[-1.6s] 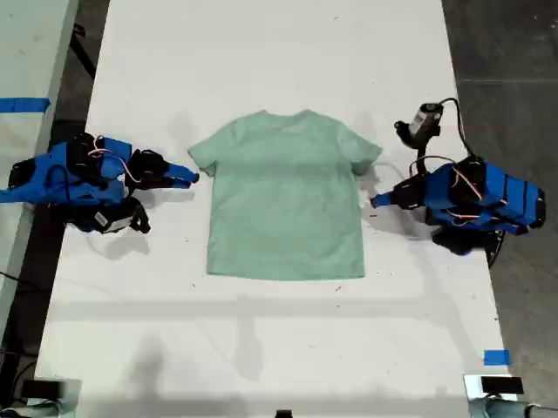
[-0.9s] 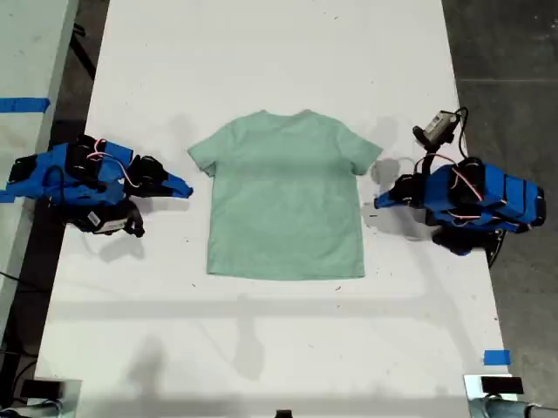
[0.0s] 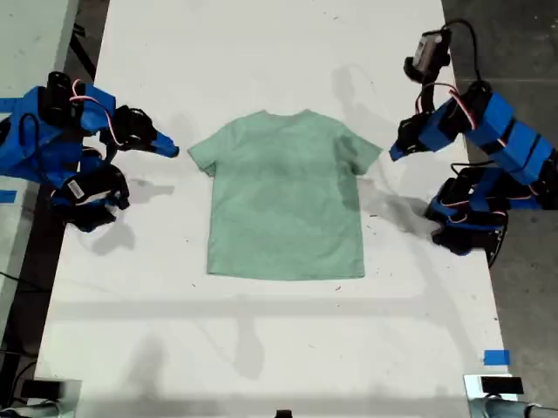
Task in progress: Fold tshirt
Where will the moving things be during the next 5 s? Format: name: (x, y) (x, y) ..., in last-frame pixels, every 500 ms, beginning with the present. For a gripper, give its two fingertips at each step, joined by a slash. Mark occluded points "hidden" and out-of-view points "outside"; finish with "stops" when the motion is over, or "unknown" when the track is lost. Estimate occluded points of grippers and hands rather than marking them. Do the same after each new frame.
mint green t-shirt: (285, 193) (285, 193) (285, 193) (285, 193) (285, 193) (299, 188) (293, 192) stops
robot's left gripper: (175, 156)/(175, 156) (172, 125)/(172, 125) (171, 123)/(171, 123) (171, 123)/(171, 123) (171, 124)/(171, 124) (172, 126)/(172, 126) (172, 127)/(172, 127) (171, 130)/(171, 130) (170, 129)/(170, 129) (192, 126)/(213, 129) (203, 144)/(226, 149)
robot's right gripper: (394, 156)/(394, 156) (393, 129)/(393, 129) (395, 118)/(378, 124) (381, 141)/(362, 148) (379, 145)/(365, 151) (375, 137)/(374, 138) (316, 145)/(315, 146) (312, 163)/(292, 175) (359, 130)/(343, 138) (374, 141)/(359, 148) (380, 143)/(365, 150)

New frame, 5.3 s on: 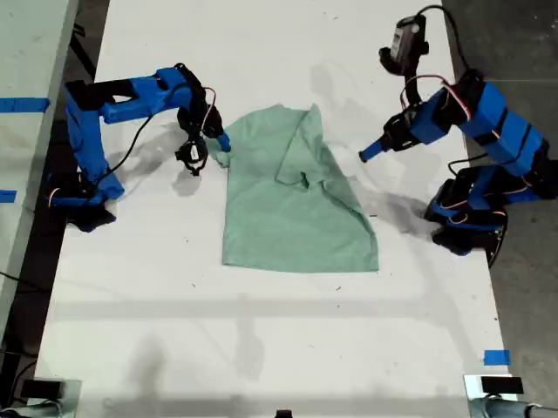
mint green t-shirt: (291, 194) (267, 184) (266, 184) (270, 187) (271, 187) (271, 187) (271, 187) (274, 188) (276, 188) (273, 188) (269, 188)
robot's left gripper: (204, 146)/(221, 150) (195, 136)/(195, 136) (229, 127)/(229, 127) (265, 133)/(267, 133) (250, 130)/(267, 132) (204, 172)/(222, 173) (200, 190)/(218, 191) (199, 192)/(216, 192) stops
robot's right gripper: (382, 147)/(368, 153) (384, 151)/(370, 158) (385, 155)/(371, 161) (385, 162)/(371, 168) (385, 167)/(373, 172) (375, 182)/(355, 193) (356, 199)/(338, 210) (354, 205)/(348, 208) (355, 205)/(354, 205) (332, 206)/(332, 207) (309, 220)/(301, 224)

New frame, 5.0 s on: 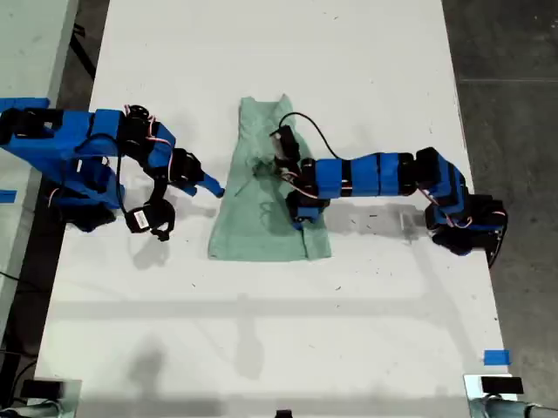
mint green t-shirt: (269, 188) (268, 188) (268, 189) (267, 189) (264, 189) (245, 196) (245, 196) (245, 196) (234, 197) (234, 197) (245, 193)
robot's left gripper: (198, 194)/(215, 194) (194, 194)/(213, 194) (194, 201)/(213, 202) (203, 209)/(221, 212) (205, 208)/(205, 208) (186, 187)/(186, 187) (183, 183)/(198, 183) (176, 196)/(198, 198) (179, 196)/(181, 196) (188, 197)/(189, 197) (230, 203)/(232, 204)
robot's right gripper: (309, 220)/(301, 224) (320, 194)/(300, 203) (335, 188)/(317, 196) (337, 189)/(319, 198) (338, 190)/(320, 199) stops

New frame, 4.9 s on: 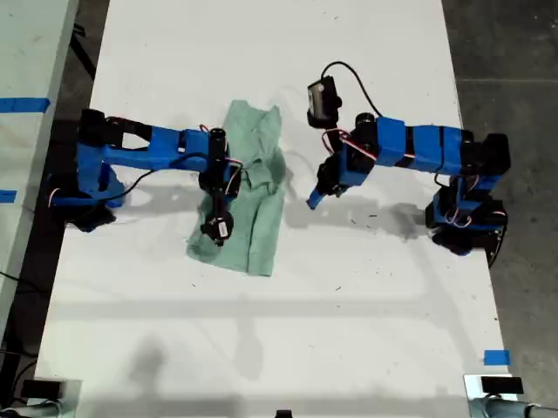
mint green t-shirt: (242, 193) (254, 191) (254, 191) (254, 191) (254, 191) (251, 196) (244, 210) (237, 224) (233, 204) (230, 186) (230, 175)
robot's left gripper: (224, 201)/(224, 201) (219, 198)/(239, 202) (192, 225)/(214, 228) (189, 242)/(210, 243) (207, 232)/(226, 234) (212, 240)/(225, 244) (219, 262)/(220, 262) (227, 284)/(227, 284) (230, 267)/(230, 268) (205, 194)/(206, 194) (198, 156)/(199, 156)
robot's right gripper: (335, 193)/(318, 202) (343, 193)/(325, 200) (346, 207)/(326, 216) (312, 233)/(287, 244) (305, 243)/(280, 255) (301, 250)/(281, 261) (294, 253)/(293, 253) (300, 263)/(299, 264) (277, 229)/(276, 229) (258, 180)/(257, 180) (253, 146)/(252, 146)

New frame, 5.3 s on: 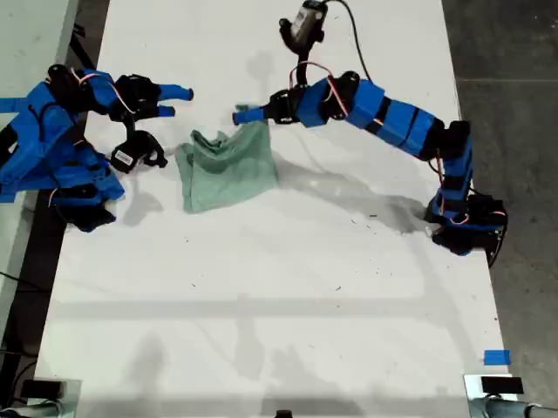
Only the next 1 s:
robot's left gripper: (180, 115)/(191, 105) (144, 98)/(152, 85) (191, 158)/(197, 153)
robot's right gripper: (260, 114)/(238, 119) (320, 80)/(308, 81) (372, 142)/(366, 143)

